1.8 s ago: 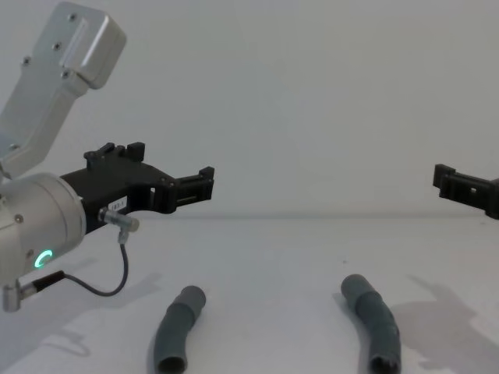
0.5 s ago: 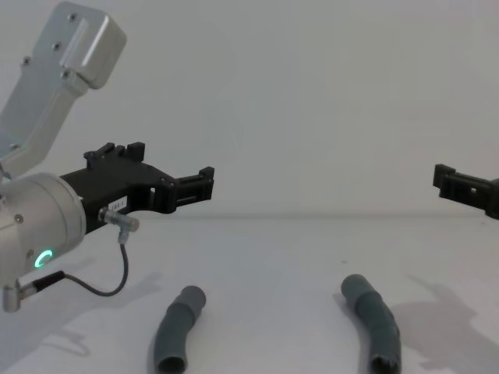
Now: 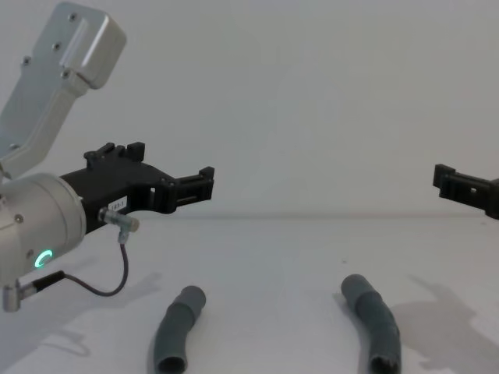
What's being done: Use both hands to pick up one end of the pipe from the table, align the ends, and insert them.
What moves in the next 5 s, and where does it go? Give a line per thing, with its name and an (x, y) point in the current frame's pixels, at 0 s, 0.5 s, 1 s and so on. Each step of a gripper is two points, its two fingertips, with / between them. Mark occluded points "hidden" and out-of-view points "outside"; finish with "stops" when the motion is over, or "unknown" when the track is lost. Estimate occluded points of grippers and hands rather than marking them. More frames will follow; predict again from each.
robot's left gripper: (143, 148)/(208, 174) (143, 148)/(208, 174) (143, 148)/(208, 174) (147, 153)/(211, 177) (165, 168)/(227, 189) (181, 196)/(246, 220) (163, 219)/(233, 244) (144, 243)/(219, 267) (134, 264)/(209, 288) (123, 292)/(199, 313) (119, 289)/(194, 308)

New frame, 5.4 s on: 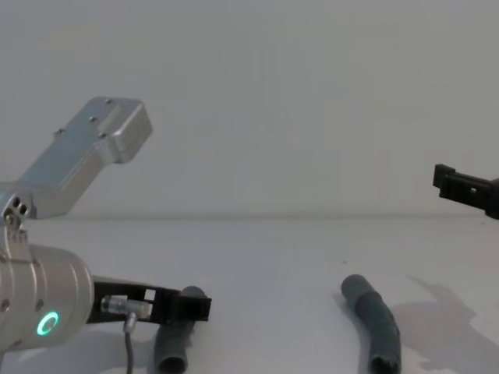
gray hose with white connector: (178, 326) (178, 326) (178, 326) (177, 326) (176, 325) (179, 325) (182, 325) (182, 322) (182, 288) (181, 245) (185, 223)
robot's left gripper: (123, 287)/(198, 305) (146, 294)/(218, 311) (152, 296)/(223, 314) (155, 301)/(225, 320) (161, 305)/(221, 322) (176, 311)/(203, 318) (177, 311)/(201, 318) (177, 311)/(201, 318) (184, 276)/(207, 282) (188, 229)/(206, 238) (197, 206)/(211, 220)

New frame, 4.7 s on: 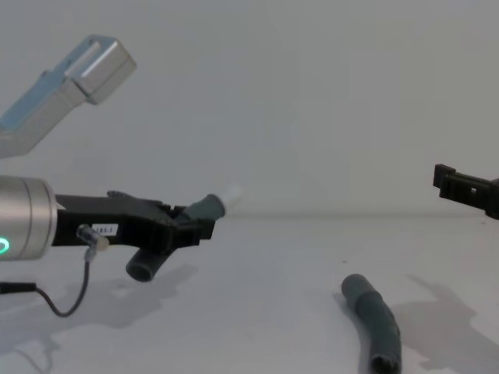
gray hose with white connector: (180, 231) (190, 218) (206, 207) (215, 199) stops
robot's left gripper: (191, 217)/(208, 227) (203, 202)/(215, 217) (220, 192)/(225, 214) (233, 183)/(234, 210) stops
robot's right gripper: (437, 171)/outside (437, 171)/outside (437, 171)/outside (437, 171)/outside (433, 167)/outside (403, 171)/(475, 164) (375, 206)/(444, 189) (357, 237)/(424, 216) (343, 265)/(408, 242) (337, 291)/(401, 266) (329, 307)/(392, 281)

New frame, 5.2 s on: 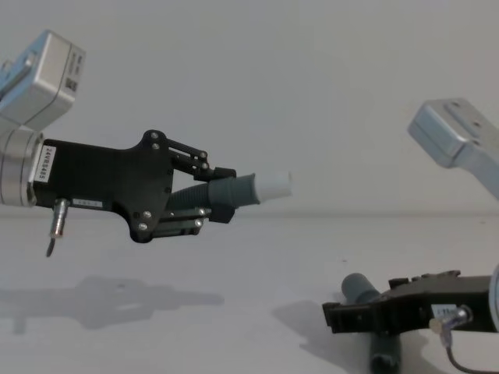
gray hose with gray socket: (377, 322) (377, 322) (375, 322) (372, 321) (374, 319) (379, 317) (397, 286) (415, 239) (429, 221) (426, 208) (416, 198)
robot's right gripper: (327, 311)/(390, 285) (328, 323)/(390, 295) (331, 331)/(392, 304) (341, 327)/(381, 309) (354, 321)/(370, 314) (356, 319)/(371, 312) (372, 284)/(385, 275) (396, 242)/(405, 228) (418, 230)/(421, 211) (420, 221)/(418, 199) (409, 206)/(407, 183)

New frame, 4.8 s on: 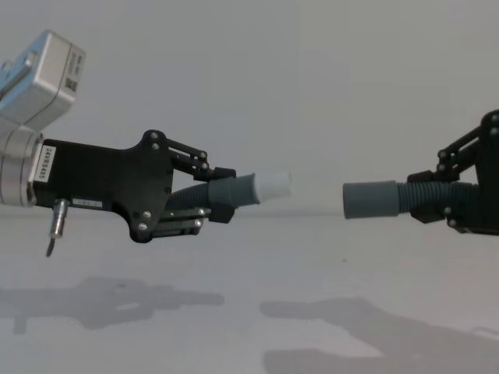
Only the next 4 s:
gray hose with gray socket: (422, 200) (406, 193) (391, 187) (375, 180) (369, 184) (363, 185) (353, 184) (346, 184) (343, 184)
robot's right gripper: (413, 211)/(410, 189) (401, 197)/(399, 175) (382, 190)/(380, 167) (367, 191)/(366, 169) (362, 196)/(360, 174) (354, 196)/(352, 175) (344, 198)/(342, 176) (338, 196)/(336, 175) (334, 198)/(332, 177)

